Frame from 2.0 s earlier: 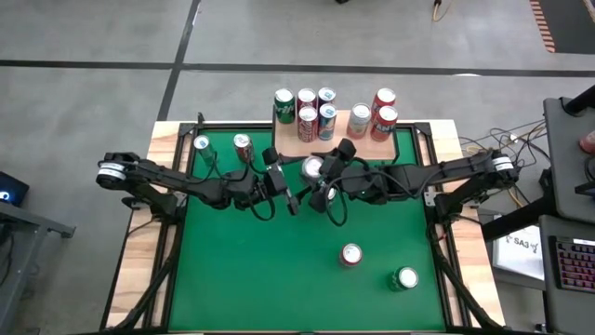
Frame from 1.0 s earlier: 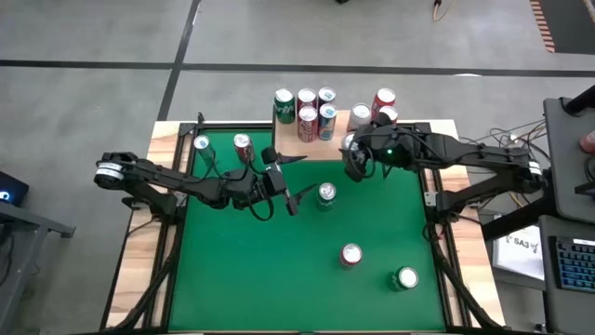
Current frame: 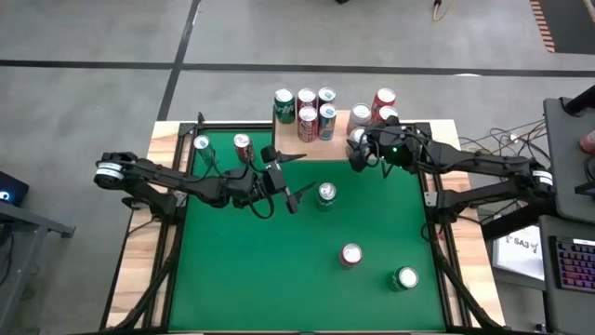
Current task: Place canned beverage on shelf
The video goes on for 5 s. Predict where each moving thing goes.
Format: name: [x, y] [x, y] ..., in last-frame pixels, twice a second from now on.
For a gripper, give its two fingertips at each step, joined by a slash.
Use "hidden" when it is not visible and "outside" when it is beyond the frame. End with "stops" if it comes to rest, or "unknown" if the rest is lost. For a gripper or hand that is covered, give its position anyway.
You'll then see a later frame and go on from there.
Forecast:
robot's left gripper: [306, 155]/[316, 179] [306, 153]/[316, 177] [305, 151]/[316, 175] [305, 151]/[316, 176] [308, 154]/[317, 178] [317, 155]/[321, 169] [321, 164]/[321, 164] [327, 167]/[327, 167] [345, 153]/[345, 153] [355, 133]/[355, 133] [360, 129]/[360, 129]
robot's right gripper: [347, 139]/[359, 127] [347, 137]/[362, 123] [346, 136]/[362, 122] [345, 130]/[362, 116] [347, 133]/[360, 118] [345, 145]/[348, 137] [330, 142]/[331, 140] [344, 150]/[345, 149] [367, 153]/[368, 152] [371, 149]/[372, 148] [370, 146]/[371, 145]

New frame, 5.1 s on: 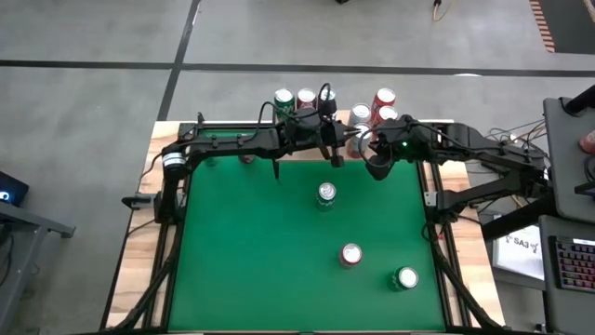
robot's right gripper: [369, 146]/[369, 145] [368, 141]/[369, 140] [368, 141]/[369, 140] [371, 133]/[372, 132] [358, 144]/[359, 143] [361, 142]/[362, 141] [362, 142]/[363, 141] [365, 142]/[366, 141] [367, 134]/[368, 133] stops

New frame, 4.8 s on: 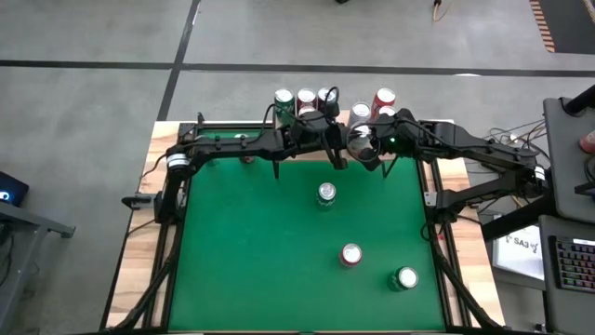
robot's left gripper: [361, 133]/[361, 133] [361, 131]/[361, 131] [345, 136]/[345, 136] [346, 134]/[346, 134] [349, 132]/[349, 132] [352, 139]/[352, 139] [346, 132]/[346, 132] [350, 132]/[350, 132] [351, 132]/[351, 132] [349, 137]/[349, 137] [355, 124]/[355, 124]
robot's right gripper: [367, 135]/[368, 134] [367, 132]/[368, 131] [370, 130]/[371, 129] [361, 148]/[362, 147] [365, 145]/[365, 144] [368, 140]/[369, 139] [371, 139]/[372, 138] [371, 142]/[372, 141] [368, 141]/[369, 140] [372, 143]/[373, 142] [376, 132]/[377, 131]

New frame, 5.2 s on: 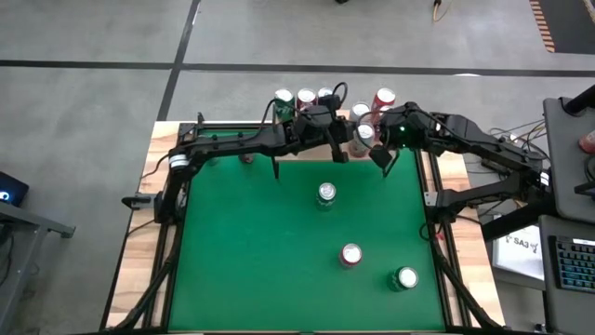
robot's left gripper: [359, 123]/[359, 123] [357, 125]/[357, 125] [358, 127]/[358, 127] [356, 126]/[356, 126] [356, 127]/[356, 127] [356, 127]/[356, 127] [355, 125]/[355, 125] [355, 125]/[355, 125] [356, 126]/[356, 126] [355, 125]/[355, 125] [340, 126]/[340, 126]
robot's right gripper: [376, 132]/[377, 131] [374, 134]/[375, 133] [373, 128]/[374, 127] [374, 133]/[375, 132] [371, 142]/[372, 141] [372, 135]/[372, 134] [369, 143]/[370, 142] [367, 140]/[367, 139] [368, 139]/[368, 138] [364, 130]/[365, 129] [362, 125]/[363, 124]

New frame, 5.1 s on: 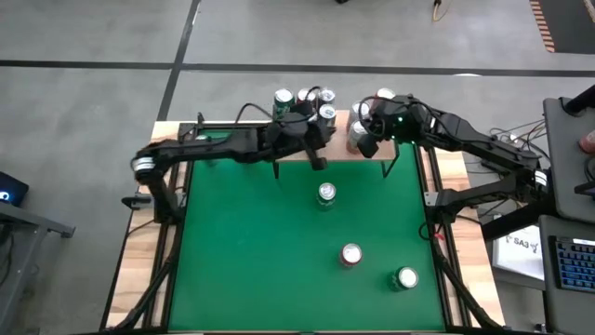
robot's left gripper: [335, 129]/[335, 129] [290, 149]/[290, 149] [271, 157]/[271, 157] [276, 160]/[276, 160] [279, 163]/[279, 163] [277, 165]/[277, 165] [278, 164]/[278, 164] [279, 162]/[279, 162] stops
robot's right gripper: [360, 123]/[361, 122] [349, 129]/[349, 128] [335, 155]/[336, 154] [329, 173]/[329, 171] [325, 175]/[325, 174] [320, 180]/[320, 179] [322, 185]/[322, 184] [321, 190]/[325, 183] [318, 197]/[332, 182] stops

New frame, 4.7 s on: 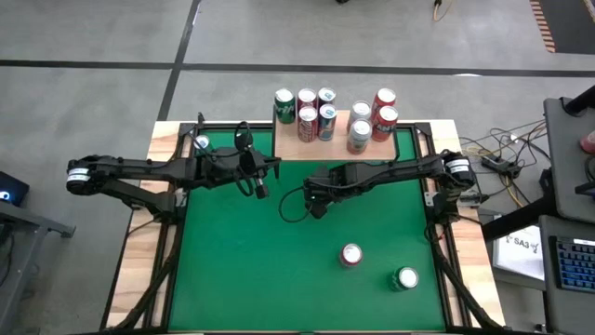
green soda can: hidden hidden hidden [297, 185] [293, 177] stops
robot's left gripper: [281, 159]/[281, 159] [281, 159]/[281, 159] [282, 162]/[283, 164] [282, 168]/[285, 185] [284, 169]/[287, 189] [292, 166]/[297, 185] [294, 163]/[299, 183] [293, 161]/[299, 181] [295, 161]/[301, 185] [299, 160]/[305, 184] [300, 164]/[304, 182]
robot's right gripper: [318, 200]/[334, 186] [317, 201]/[333, 187] [316, 200]/[327, 187] [301, 191]/[312, 177] [292, 179]/[302, 162] [291, 175]/[302, 158] [291, 173]/[302, 156] [290, 172]/[301, 155] stops

